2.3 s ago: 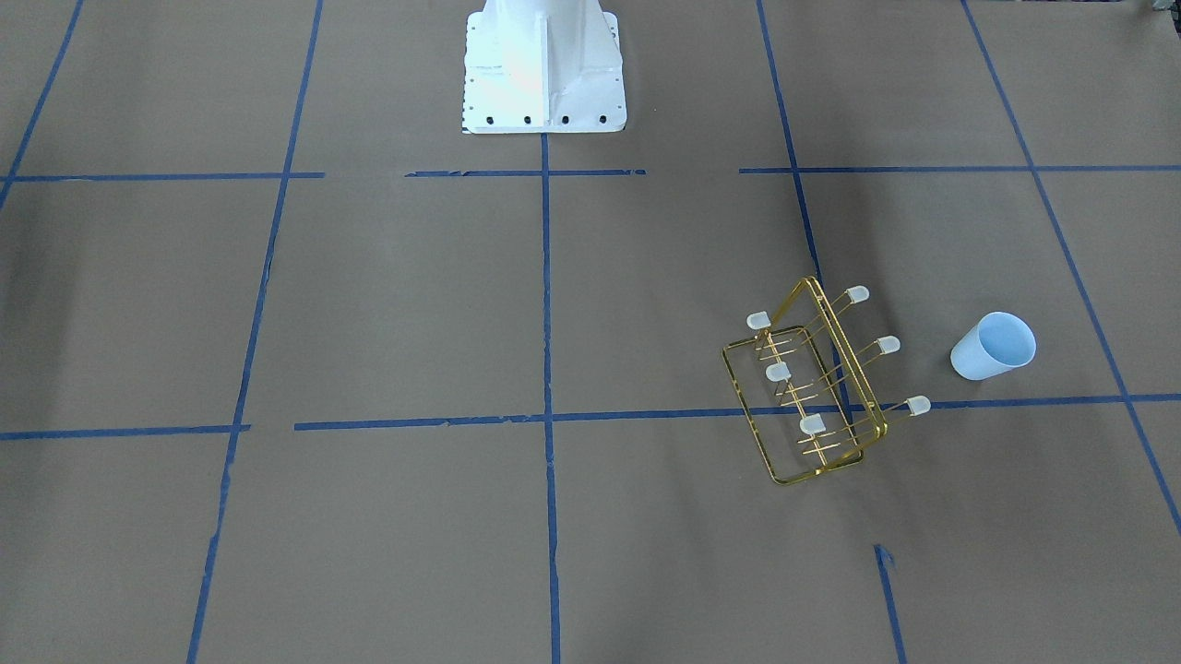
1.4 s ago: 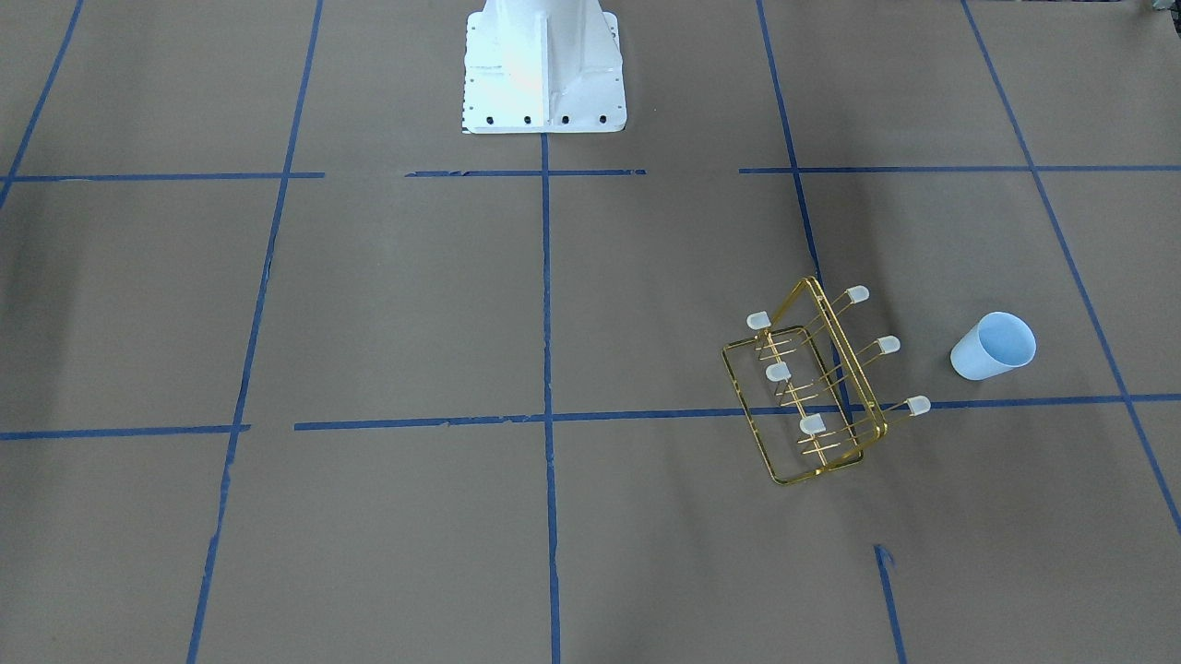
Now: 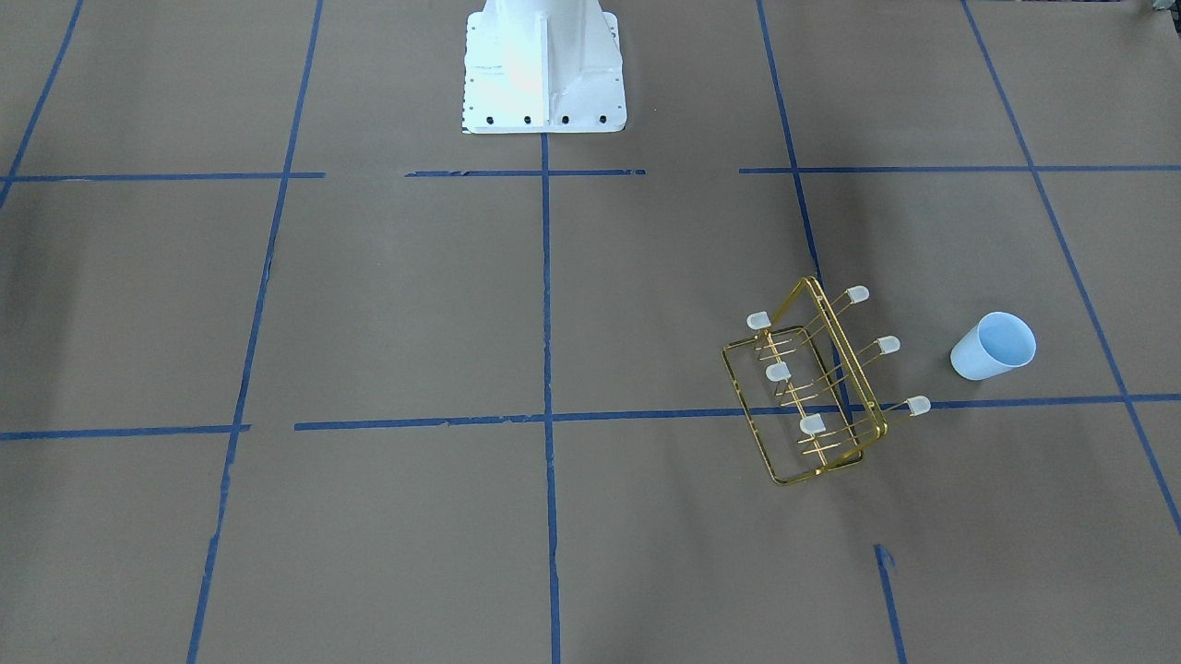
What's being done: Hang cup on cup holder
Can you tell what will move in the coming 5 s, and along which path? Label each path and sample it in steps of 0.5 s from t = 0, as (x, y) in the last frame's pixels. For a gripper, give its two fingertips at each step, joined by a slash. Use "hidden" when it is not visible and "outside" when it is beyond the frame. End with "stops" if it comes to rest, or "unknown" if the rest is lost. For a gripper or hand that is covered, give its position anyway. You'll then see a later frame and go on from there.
robot's left gripper: outside outside outside outside outside/(1154, 315) (1160, 317)/(1083, 316) (1105, 299)/(1036, 301) (1076, 287)/(1013, 293) (1054, 286)/(994, 295) (1042, 291)/(984, 301) (1021, 312)/(965, 323)

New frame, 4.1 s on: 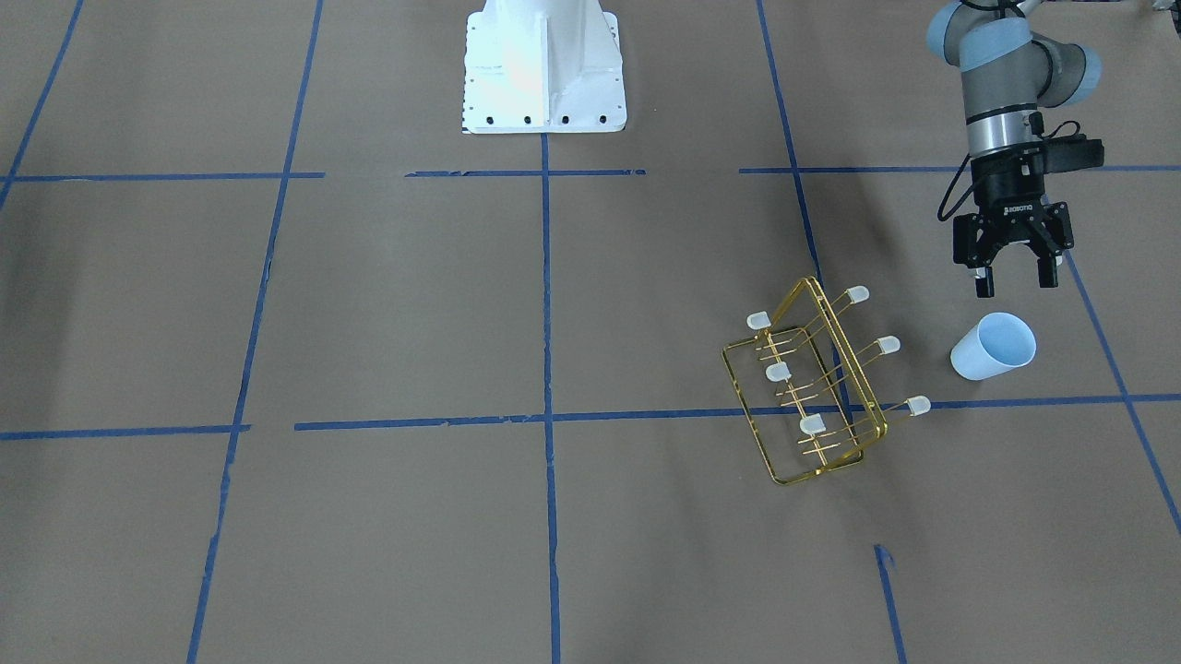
robot's left gripper: (1049, 286)/(990, 295) (1040, 295)/(982, 305) (1019, 314)/(962, 325) (1019, 320)/(963, 332) (1016, 340)/(961, 352) (1031, 359)/(975, 373) (1028, 368)/(972, 383) (1022, 367)/(967, 382) (1015, 370)/(967, 382) (1003, 373)/(963, 383) (997, 370)/(956, 377)

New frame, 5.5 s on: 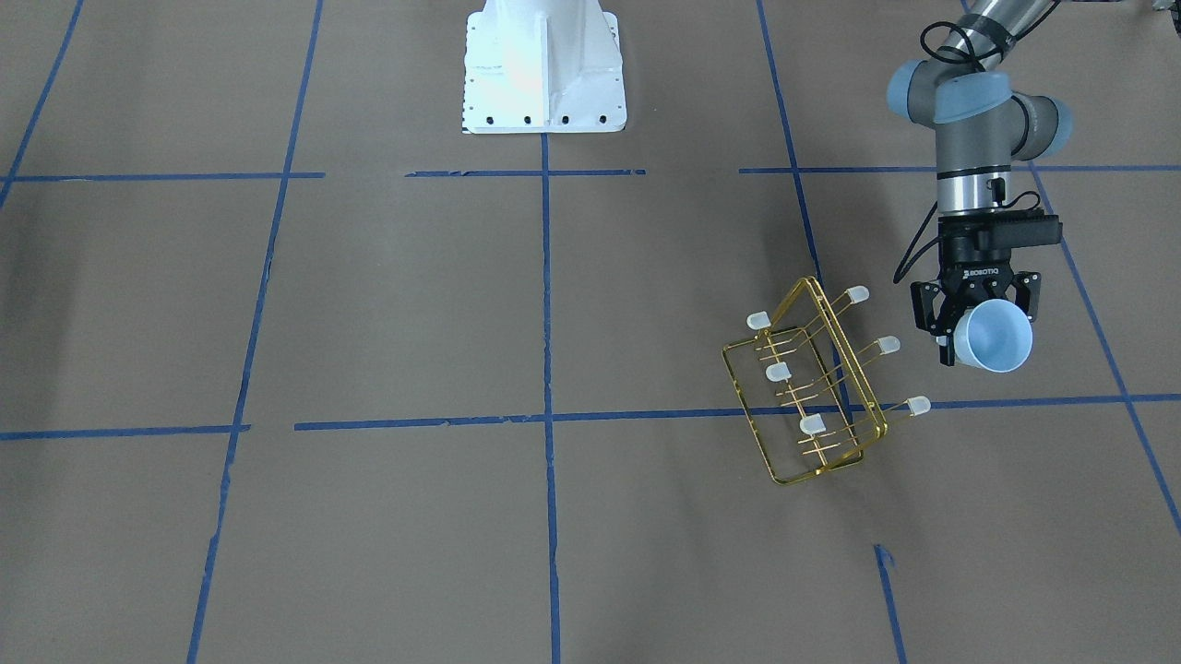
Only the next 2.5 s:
light blue cup: (991, 336) (975, 354) (977, 327) (983, 293) (965, 272) (954, 262)
robot's left gripper: (1002, 357)/(951, 362) (1042, 332)/(964, 335) (1078, 311)/(985, 314) (1123, 303)/(1023, 307) (1123, 309)/(1027, 297) (1111, 312)/(1023, 290)

